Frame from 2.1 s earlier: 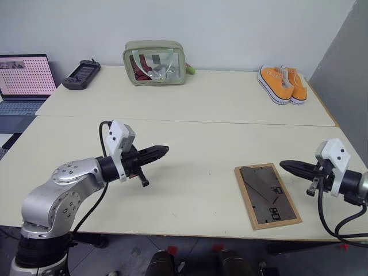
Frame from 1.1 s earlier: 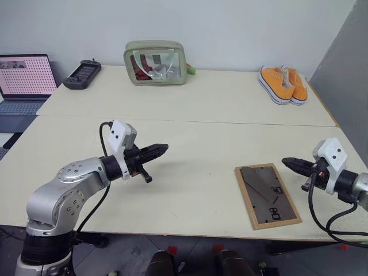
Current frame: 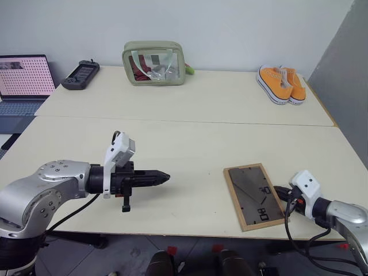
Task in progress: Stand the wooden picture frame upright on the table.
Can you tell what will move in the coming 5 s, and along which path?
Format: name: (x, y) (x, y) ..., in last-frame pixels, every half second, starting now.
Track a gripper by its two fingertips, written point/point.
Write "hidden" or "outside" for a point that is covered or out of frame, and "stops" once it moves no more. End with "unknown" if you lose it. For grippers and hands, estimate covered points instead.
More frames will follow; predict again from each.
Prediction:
wooden picture frame: (256, 197) (243, 198) (243, 198) (243, 198) (234, 188) (227, 180) (227, 180) (212, 181) (208, 182) stops
left gripper: (170, 177)/(169, 175) (170, 183)/(168, 181) (172, 182)/(171, 180) (174, 176)/(173, 175) (174, 173)/(173, 172) (174, 170)/(173, 169) (176, 168)/(175, 167) (175, 171)/(174, 170) (172, 175)/(171, 175) (173, 178)/(171, 179) (177, 190)/(173, 191)
right gripper: (272, 188)/(274, 187) (259, 184)/(260, 183) (281, 211)/(282, 210) (281, 220)/(282, 219) (256, 214)/(257, 212) (242, 205)/(243, 203) (269, 187)/(270, 186) (233, 189)/(235, 187) (234, 182)/(235, 180) (238, 174)/(239, 172) (238, 171)/(239, 170)

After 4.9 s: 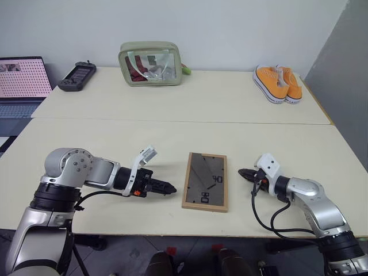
wooden picture frame: (206, 182) (206, 182) (206, 182) (206, 182) (206, 182) (205, 185) (206, 186) (206, 186) (205, 186) (195, 181) (195, 180)
left gripper: (177, 190)/(173, 191) (178, 187)/(173, 189) (181, 185)/(177, 186) (187, 186)/(183, 188) (193, 186)/(188, 188) (195, 185)/(190, 187) (191, 189)/(187, 191) (192, 195)/(189, 197) (191, 193)/(187, 195) (192, 189)/(187, 191) (192, 188)/(188, 191)
right gripper: (238, 171)/(239, 170) (239, 172)/(240, 171) (239, 172)/(240, 171) (234, 172)/(235, 171) (228, 172)/(229, 171) (219, 169)/(220, 168) (237, 177)/(238, 175) (233, 185)/(235, 183) (228, 193)/(229, 192) (217, 194)/(218, 193) (216, 193)/(217, 191)

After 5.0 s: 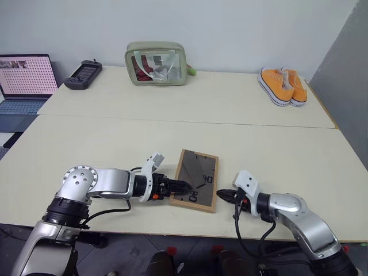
wooden picture frame: (195, 180) (202, 177) (190, 151) (191, 120) (201, 99) (209, 99) (209, 100) (208, 97) (213, 98) (212, 108) (206, 123)
left gripper: (192, 188)/(188, 191) (193, 182)/(189, 185) (183, 157)/(179, 159) (181, 133)/(178, 132) (187, 118)/(182, 114) (194, 118)/(189, 114) (196, 120)/(190, 116) (195, 115)/(189, 112) (201, 115)/(195, 112) (199, 123)/(193, 121) (193, 135)/(189, 135)
right gripper: (216, 193)/(217, 191) (220, 191)/(221, 190) (223, 185)/(225, 183) (222, 151)/(225, 147) (216, 113)/(223, 105) (212, 106)/(217, 99) (209, 103)/(216, 95) (214, 108)/(221, 101) (216, 112)/(227, 101) (219, 123)/(228, 109) (223, 132)/(229, 118)

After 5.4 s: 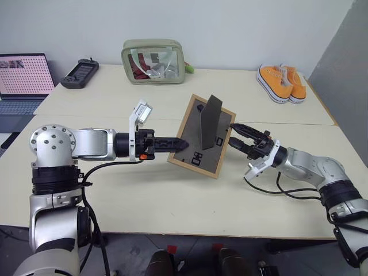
wooden picture frame: (202, 136) (204, 138) (206, 137) (207, 136) (203, 127) (198, 115) (193, 103) (189, 130) (183, 144) stops
left gripper: (189, 144)/(185, 147) (191, 147)/(187, 149) (192, 144)/(189, 147) (194, 144)/(189, 147) (180, 144)/(171, 144) (163, 144)/(149, 140) (145, 144)/(127, 136) (140, 150)/(120, 141) (133, 153)/(113, 143) (132, 149)/(111, 138) (147, 153)/(129, 141)
right gripper: (227, 140)/(230, 125) (227, 133)/(228, 117) (225, 131)/(224, 120) (225, 130)/(223, 121) (218, 128)/(220, 119) (210, 126)/(215, 117) (202, 124)/(211, 115) (193, 152)/(202, 145) (186, 165)/(195, 159) (186, 170)/(194, 162) (205, 174)/(211, 161)

